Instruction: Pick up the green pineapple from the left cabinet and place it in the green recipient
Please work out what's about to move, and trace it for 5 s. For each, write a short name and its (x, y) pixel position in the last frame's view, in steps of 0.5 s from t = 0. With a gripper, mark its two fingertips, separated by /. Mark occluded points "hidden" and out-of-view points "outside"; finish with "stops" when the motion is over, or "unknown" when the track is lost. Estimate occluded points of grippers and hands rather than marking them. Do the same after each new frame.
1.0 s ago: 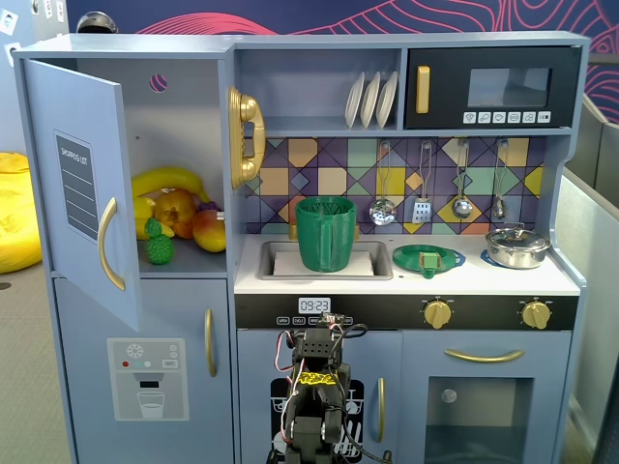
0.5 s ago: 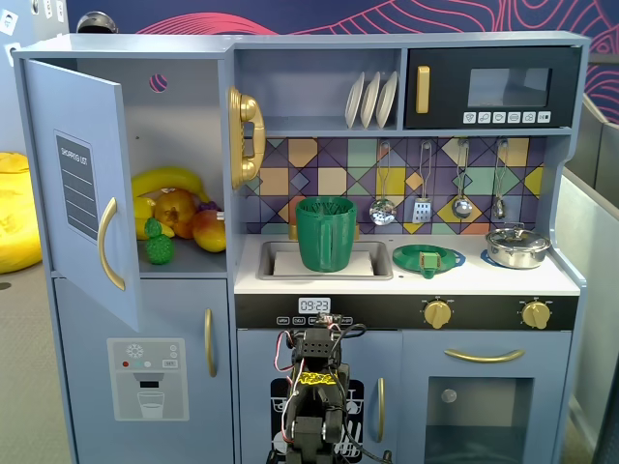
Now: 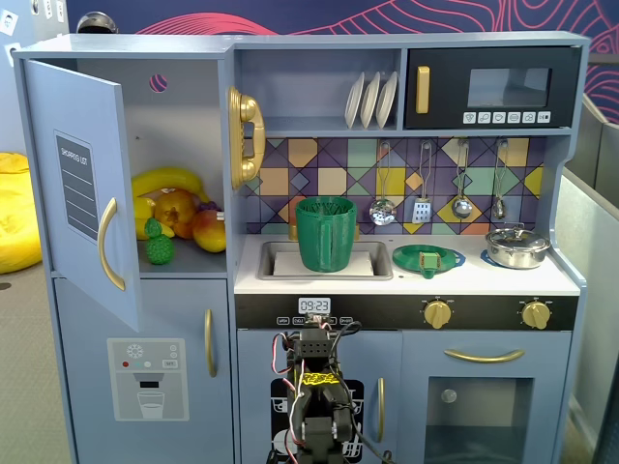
green toy pineapple: (159, 244) (159, 244) (159, 244) (159, 244) (159, 244) (159, 244) (159, 244) (161, 243) (169, 243) (182, 243) (190, 243)
gripper: (314, 406)/(314, 406) (260, 360)/(261, 360) (225, 275)/(231, 273) (192, 242)/(214, 233) (181, 231)/(203, 224) (172, 231)/(194, 223) (162, 228)/(184, 220) (159, 228)/(168, 225) (154, 226)/(162, 222) (165, 228)/(172, 222) (206, 221)/(213, 216)

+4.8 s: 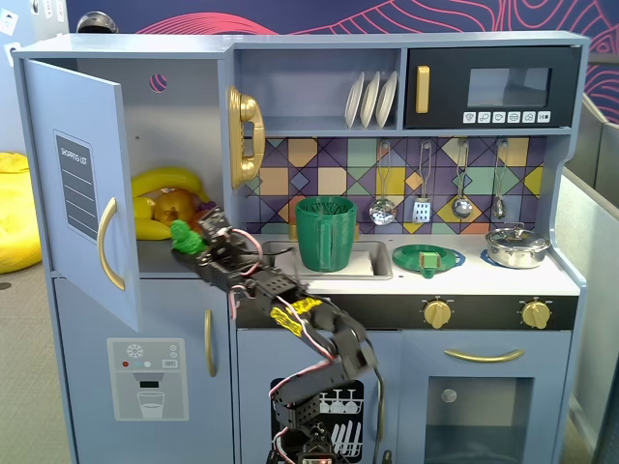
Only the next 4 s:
gripper: (181, 227)/(189, 221) (261, 220)/(269, 217) (324, 187)/(332, 186) (327, 167)/(335, 166) (331, 182)/(366, 178) (333, 176)/(364, 173) (325, 195)/(327, 195) (322, 288)/(322, 288) (320, 379)/(320, 379)

